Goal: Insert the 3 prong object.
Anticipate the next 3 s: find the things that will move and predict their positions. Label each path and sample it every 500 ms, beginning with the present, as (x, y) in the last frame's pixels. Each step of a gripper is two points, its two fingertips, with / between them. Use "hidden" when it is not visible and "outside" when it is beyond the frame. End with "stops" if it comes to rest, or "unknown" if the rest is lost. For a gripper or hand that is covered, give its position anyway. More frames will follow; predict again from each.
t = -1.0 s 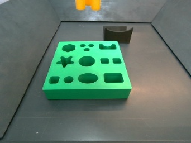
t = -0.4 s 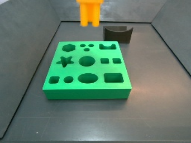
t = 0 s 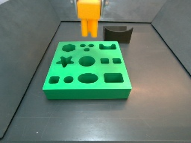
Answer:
orange three-prong peg: (89, 16) (89, 21) (87, 27) (87, 31) (88, 32) (85, 34) (89, 41)
robot gripper: (77, 15)/(101, 16) (79, 20)/(100, 24) (81, 23)/(95, 31) (83, 27)/(93, 36) (84, 27)/(92, 37) (81, 30)/(88, 40) (86, 39)/(93, 48)

